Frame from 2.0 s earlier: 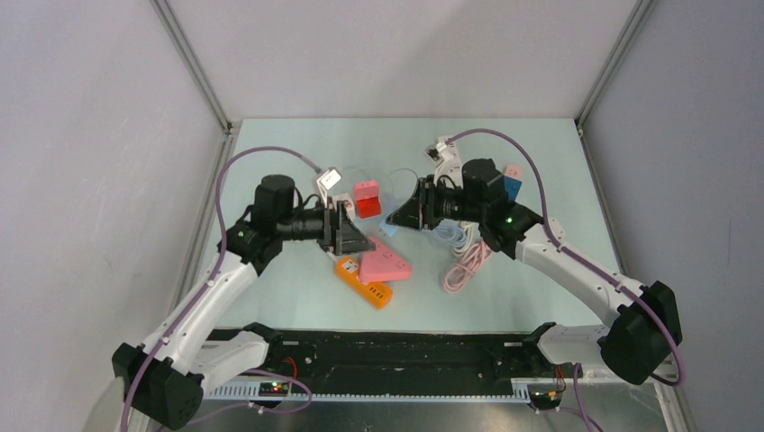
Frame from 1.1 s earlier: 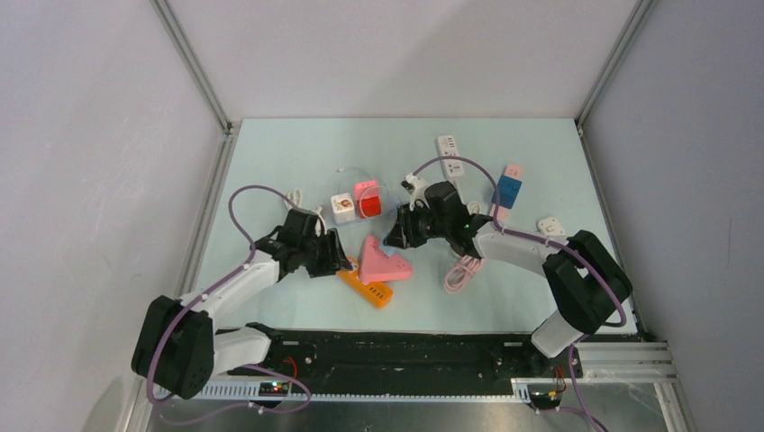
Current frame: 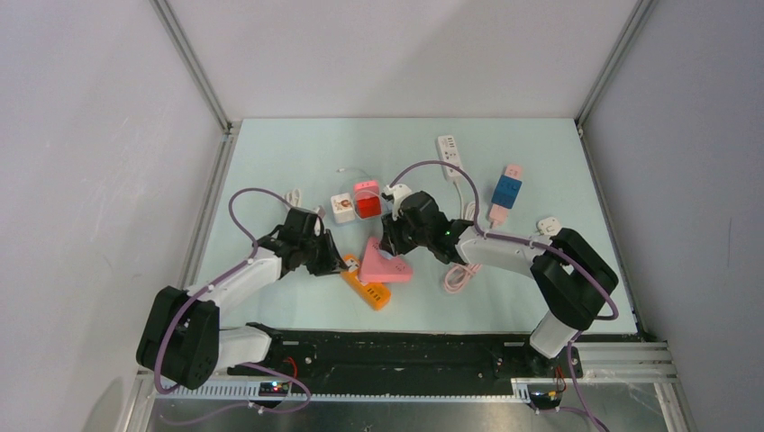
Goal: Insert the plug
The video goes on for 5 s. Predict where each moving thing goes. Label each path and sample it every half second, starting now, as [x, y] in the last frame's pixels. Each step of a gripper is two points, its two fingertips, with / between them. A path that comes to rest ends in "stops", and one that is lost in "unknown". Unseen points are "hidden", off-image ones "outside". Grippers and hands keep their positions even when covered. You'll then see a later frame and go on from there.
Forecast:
robot's right gripper: [382, 246]/[388, 242] [381, 244]/[388, 241] [385, 248]/[392, 246] [385, 249]/[393, 248] [387, 251]/[395, 251] [388, 255]/[396, 255] [386, 256]/[395, 257] [374, 261]/[406, 261] [387, 255]/[419, 255] [386, 250]/[412, 245] [389, 250]/[400, 247]

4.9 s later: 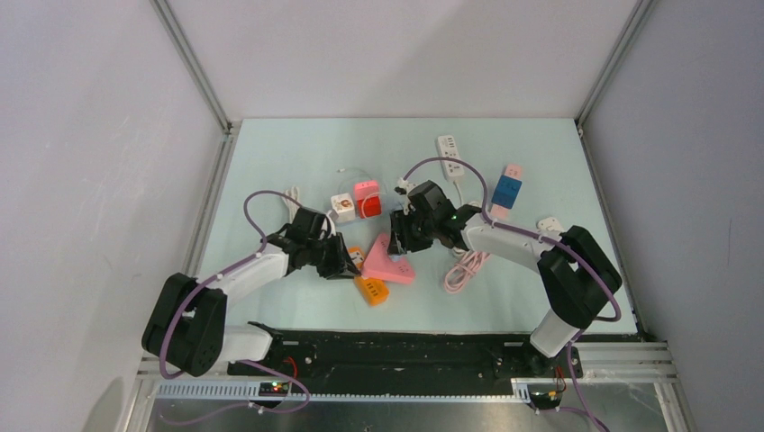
robot's left gripper: [355, 275]/[359, 273] [356, 275]/[359, 274] [356, 275]/[359, 274] [356, 277]/[359, 276] [356, 276]/[359, 275] [356, 275]/[359, 274] [358, 274]/[358, 274] [357, 275]/[357, 275] [355, 268]/[358, 267] [347, 250]/[351, 249] [321, 234]/[346, 230]
robot's right gripper: [389, 251]/[401, 248] [387, 253]/[399, 250] [389, 254]/[397, 252] [386, 253]/[393, 251] [379, 250]/[397, 245] [390, 251]/[396, 248] [388, 252]/[396, 250] [385, 252]/[392, 250] [380, 253]/[399, 249] [394, 242]/[426, 241] [513, 196]/[543, 218]

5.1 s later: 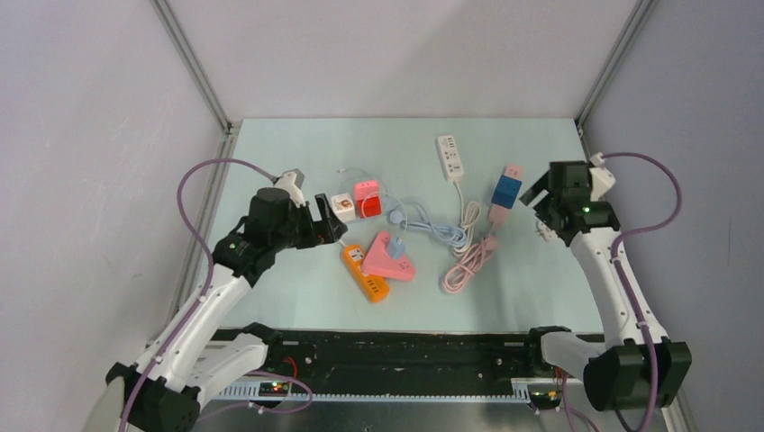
white square plug adapter: [550, 228] [550, 228] [548, 226] [547, 224] [530, 216] [509, 205] [491, 201] [473, 203] [455, 204] [443, 206] [439, 208]
robot's left gripper: [315, 232]/[344, 227] [292, 219]/[324, 211] [289, 213]/[321, 205] [287, 213]/[320, 205] [293, 213]/[322, 205] [334, 217]/[358, 216] [398, 201]/[417, 206] [429, 212]/[446, 220] [441, 216]/[447, 218] [432, 214]/[450, 222] [430, 211]/[445, 217]
robot's right gripper: [530, 200]/[558, 225] [543, 218]/[563, 244] [543, 209]/[561, 234] [543, 214]/[561, 238] [540, 216]/[554, 233] [540, 189]/[558, 208] [466, 194]/[484, 213] [442, 190]/[457, 211] [438, 188]/[452, 209] stops

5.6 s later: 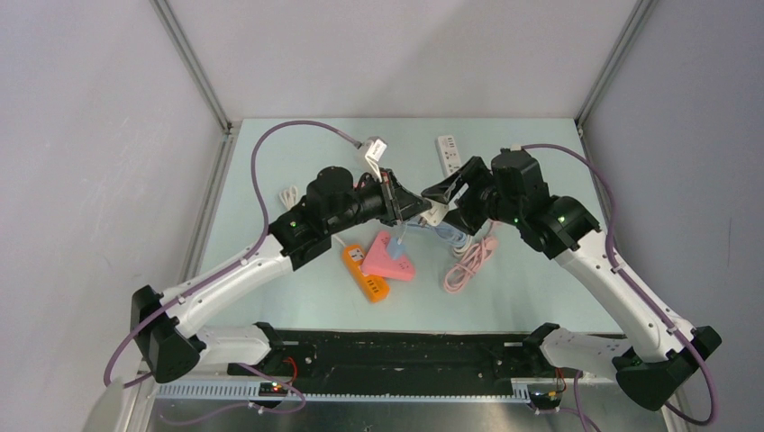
white square plug adapter: [434, 211] [432, 214] [426, 216] [420, 219] [426, 217] [472, 200] [509, 186] stops
robot's left gripper: [428, 203]/[430, 203] [426, 209]/[427, 209] [418, 226]/[418, 226] [410, 221]/[410, 221] [410, 212]/[410, 212] [358, 191]/[374, 195] [320, 208]/[347, 211] [317, 215]/[346, 216] [318, 223]/[347, 224] stops
robot's right gripper: [425, 195]/[439, 214] [424, 187]/[443, 203] [413, 217]/[422, 209] [412, 227]/[417, 219] [407, 223]/[407, 221] [448, 185]/[450, 186] [510, 185]/[514, 187] [515, 175]/[519, 177] stops

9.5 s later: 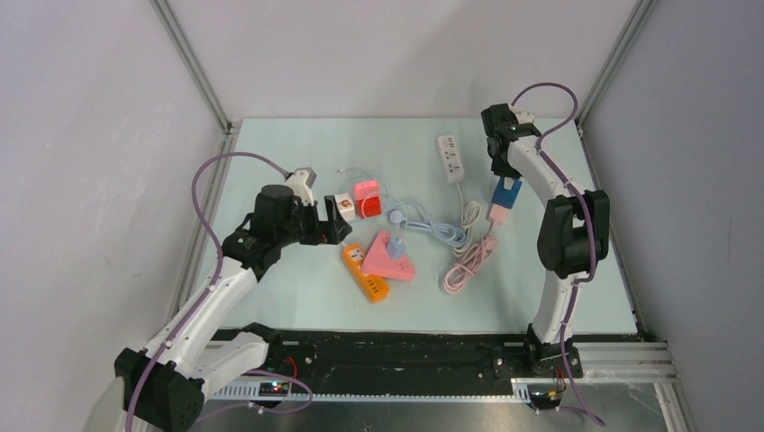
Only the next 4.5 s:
white square plug adapter: [509, 181] [509, 181] [511, 179] [513, 172] [510, 178] [511, 178] [512, 179] [508, 178] [470, 149] [457, 148]
robot's left gripper: [320, 227]/[350, 227] [320, 227]/[350, 228] [320, 227]/[350, 228] [321, 227]/[350, 228] [321, 227]/[350, 228] [321, 227]/[350, 228] [321, 227]/[350, 228] [321, 227]/[351, 228] [371, 180]/[393, 181] [431, 153]/[444, 158]
robot's right gripper: [512, 176]/[516, 177] [512, 176]/[516, 177] [514, 174]/[518, 175] [516, 168]/[520, 169] [513, 173]/[517, 174] [514, 171]/[518, 172] [515, 176]/[519, 177] [510, 176]/[514, 177] [467, 153]/[470, 154] [447, 153]/[448, 153]

